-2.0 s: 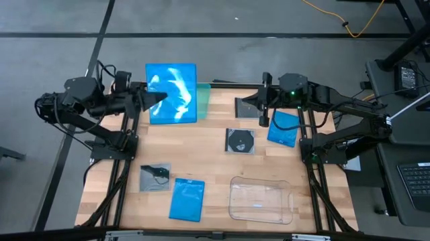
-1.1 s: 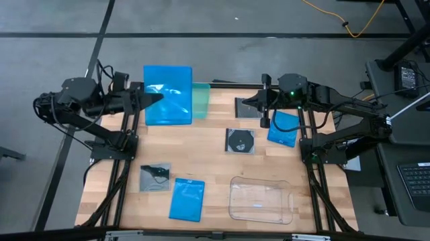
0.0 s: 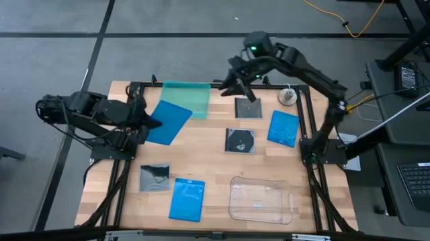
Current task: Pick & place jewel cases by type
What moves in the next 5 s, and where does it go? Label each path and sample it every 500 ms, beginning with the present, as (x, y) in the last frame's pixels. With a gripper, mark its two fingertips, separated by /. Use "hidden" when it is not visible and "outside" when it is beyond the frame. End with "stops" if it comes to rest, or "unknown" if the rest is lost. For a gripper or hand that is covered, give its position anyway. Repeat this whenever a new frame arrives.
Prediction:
blue plastic pouch: (167, 123) (174, 125) (187, 124) (189, 122) (189, 116) (189, 94) (183, 70) (183, 80) (183, 89) (187, 92) (184, 96)
robot's left gripper: (162, 124)/(162, 124) (170, 126)/(170, 127) (185, 125)/(185, 125) (189, 121)/(189, 122) (177, 118)/(178, 121) (151, 113)/(152, 116) (150, 109)/(151, 113) (150, 108)/(151, 112) stops
robot's right gripper: (220, 96)/(218, 90) (202, 110)/(199, 106) (198, 115)/(194, 111) (196, 112)/(194, 109) (196, 103)/(196, 102) (199, 81)/(199, 80) (192, 60)/(193, 60) (185, 73)/(185, 73) (191, 79)/(192, 79) (194, 82)/(195, 82) (190, 85)/(192, 86)

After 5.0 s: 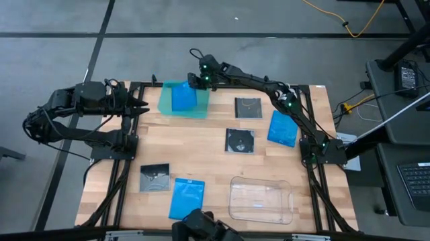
robot's left gripper: (149, 105)/(150, 110) (149, 105)/(150, 110) (149, 105)/(150, 110) (150, 104)/(151, 109) (150, 104)/(151, 109) (150, 104)/(151, 108) (150, 102)/(152, 107) (150, 101)/(152, 105) (153, 101)/(154, 105) (154, 101)/(155, 105) (154, 98)/(156, 102)
robot's right gripper: (190, 85)/(192, 86) (187, 86)/(192, 88) (189, 89)/(195, 90) (195, 88)/(201, 87) (196, 92)/(202, 90) (194, 93)/(200, 91) (197, 95)/(203, 92) (196, 96)/(203, 93) (195, 95)/(201, 92) (196, 93)/(202, 89) (190, 94)/(196, 89)

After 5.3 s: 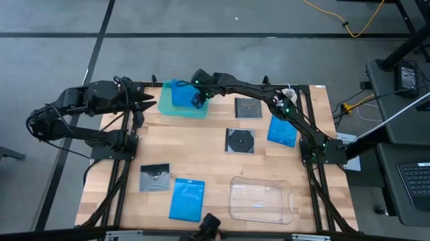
blue plastic pouch: (185, 93) (185, 87) (183, 88) (183, 96) (184, 103) stops
black CD jewel case: (240, 141) (240, 141) (240, 141) (240, 141) (240, 141) (240, 141) (240, 141) (240, 141) (240, 141) (230, 142) (224, 142)
robot's left gripper: (155, 98)/(157, 102) (156, 99)/(158, 103) (156, 99)/(158, 103) (156, 98)/(158, 103) (154, 101)/(156, 106) (151, 108)/(152, 112) (157, 115)/(158, 119) (177, 120)/(179, 123) (181, 124)/(183, 127) (185, 130)/(187, 133) (185, 137)/(188, 139)
robot's right gripper: (199, 96)/(204, 91) (200, 94)/(205, 88) (201, 89)/(202, 88) (198, 91)/(198, 91) (197, 94)/(197, 94) (231, 113)/(231, 112) (254, 133)/(254, 133) (261, 140)/(261, 140) (259, 140)/(259, 140) (249, 142)/(249, 142) (241, 144)/(241, 143)

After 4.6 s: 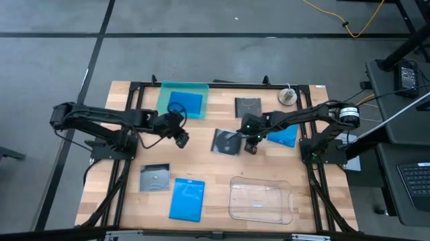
black CD jewel case: (227, 142) (224, 143) (220, 143) (217, 142) (217, 142) (218, 141) (219, 140) (220, 139) (221, 138) (219, 138) (215, 140)
robot's left gripper: (185, 132)/(188, 134) (186, 140)/(189, 142) (191, 138)/(196, 140) (196, 141)/(203, 143) (204, 143)/(209, 145) (205, 141)/(210, 143) (207, 137)/(211, 139) (211, 133)/(214, 136) (212, 133)/(215, 136) (213, 132)/(217, 135) (208, 134)/(213, 137)
robot's right gripper: (246, 142)/(246, 142) (240, 143)/(240, 143) (237, 141)/(237, 141) (232, 140)/(232, 139) stops

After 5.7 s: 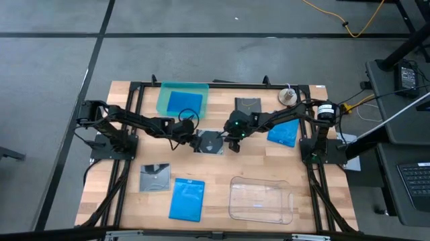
black CD jewel case: (209, 142) (210, 142) (211, 140) (211, 138) (211, 138) (212, 138) (205, 129) (199, 119) (195, 117) (198, 142) (203, 162)
robot's left gripper: (193, 140)/(199, 142) (195, 142)/(201, 143) (199, 139)/(204, 141) (207, 132)/(211, 133) (209, 138)/(214, 140) (210, 139)/(212, 139) (210, 137)/(210, 137) (200, 117)/(200, 117) (188, 118)/(188, 119) (186, 144)/(186, 144) (200, 162)/(200, 162)
robot's right gripper: (227, 144)/(227, 143) (227, 144)/(227, 144) (227, 144)/(227, 144) (226, 143)/(226, 143) (226, 144)/(226, 143) (227, 144)/(227, 144) (233, 141)/(233, 141) (237, 110)/(237, 110) (242, 117)/(242, 116) (252, 128)/(252, 128) (253, 131)/(253, 131)

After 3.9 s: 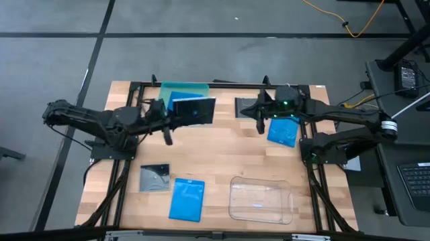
black CD jewel case: (194, 112) (197, 137) (200, 163) (212, 157) (224, 152) (226, 145) (214, 138) (205, 132) (210, 138) (215, 143) (220, 148)
robot's left gripper: (190, 116)/(190, 116) (185, 139)/(185, 139) (195, 159)/(196, 159) (212, 163)/(212, 163) (218, 150)/(218, 150) (223, 147)/(223, 147) (206, 135)/(206, 135) (198, 142)/(198, 142) (195, 147)/(195, 147) (198, 151)/(198, 151) (216, 150)/(216, 150)
robot's right gripper: (240, 113)/(240, 113) (252, 128)/(252, 128) (252, 130)/(252, 130) (254, 136)/(253, 136) (254, 137)/(254, 137) (255, 141)/(255, 141) (257, 145)/(256, 145) (258, 147)/(258, 147) (257, 144)/(257, 144) (257, 126)/(254, 117) (238, 133)/(232, 124)

